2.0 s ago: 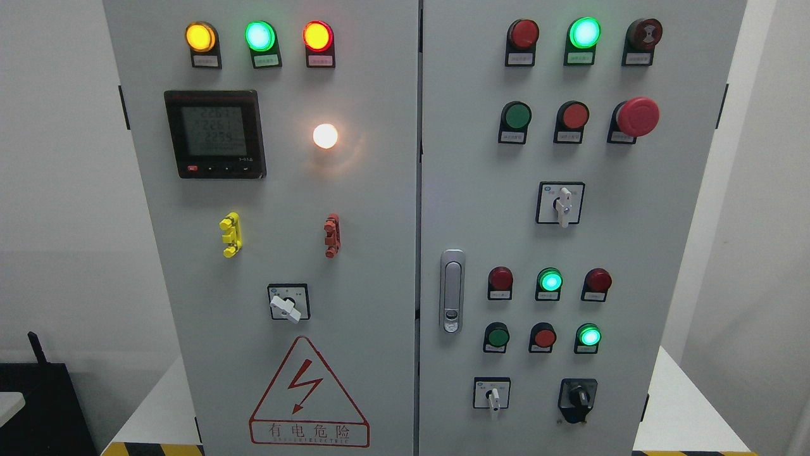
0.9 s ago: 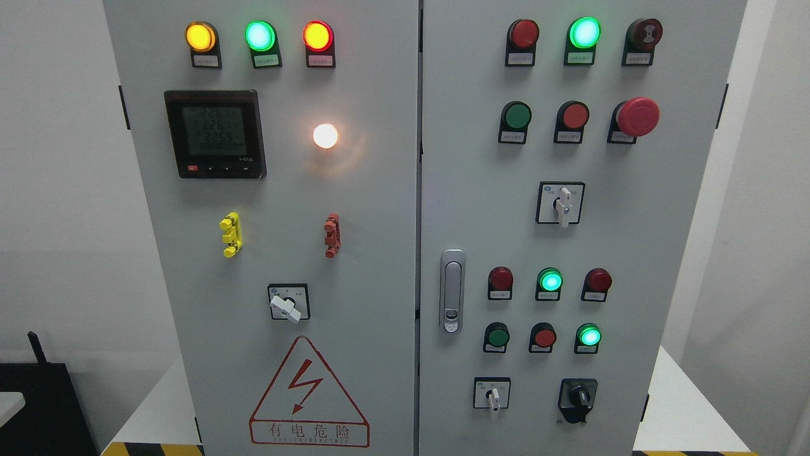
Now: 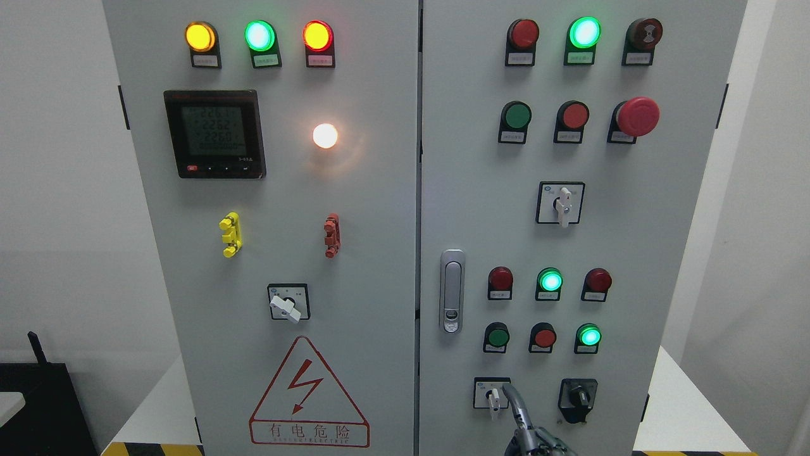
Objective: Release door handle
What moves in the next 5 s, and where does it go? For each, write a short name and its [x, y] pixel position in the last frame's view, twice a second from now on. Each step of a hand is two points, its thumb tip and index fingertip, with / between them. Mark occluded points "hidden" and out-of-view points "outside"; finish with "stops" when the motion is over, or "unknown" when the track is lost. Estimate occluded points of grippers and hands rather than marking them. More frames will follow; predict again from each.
grey robot hand: [468, 455]/[508, 388] [429, 413]/[466, 338] [419, 397]/[449, 324] [418, 402]/[446, 328] [421, 398]/[449, 324] [424, 397]/[451, 324] stops

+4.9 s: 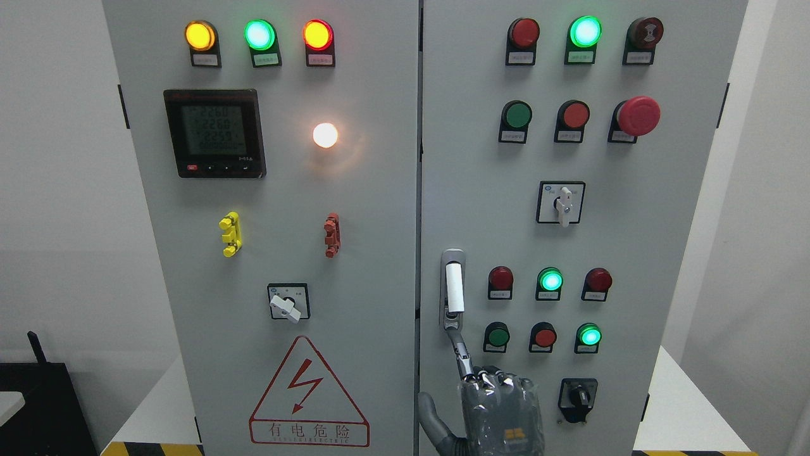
grey robot hand: [424, 394]/[452, 327] [435, 398]/[463, 339] [435, 382]/[465, 354] [438, 369]/[469, 360] [439, 359]/[472, 365] [437, 348]/[475, 365] [434, 332]/[475, 353] [432, 317]/[475, 342] [434, 312]/[474, 338] [440, 310]/[476, 338] [444, 309]/[480, 339]

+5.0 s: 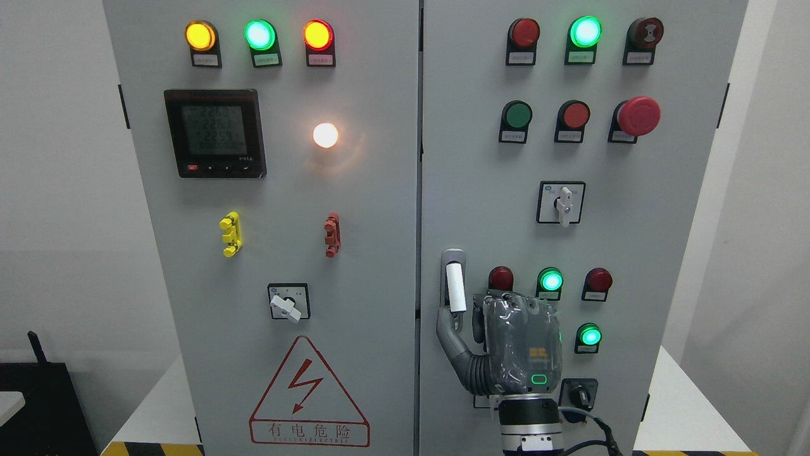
silver door handle lever: [456, 288] [458, 286] [460, 286] [462, 285] [464, 285] [466, 284] [466, 284] [467, 282] stops
grey robot hand: [444, 309]/[480, 339] [449, 308]/[485, 339] [454, 307]/[488, 340] [459, 307]/[491, 341] [463, 307]/[494, 342] [468, 305]/[497, 342] [472, 305]/[501, 341] [476, 303]/[505, 337] [479, 301]/[508, 333] [481, 298]/[511, 329] [482, 294]/[512, 323]

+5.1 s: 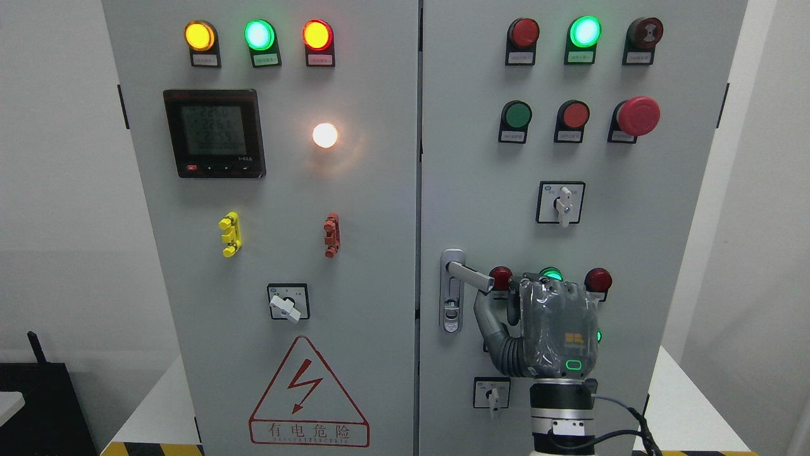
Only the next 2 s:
grey robot hand: [482, 293]/[513, 322] [483, 293]/[514, 322] [494, 325]/[522, 360] [513, 348]/[538, 357] [536, 365]/[560, 327]

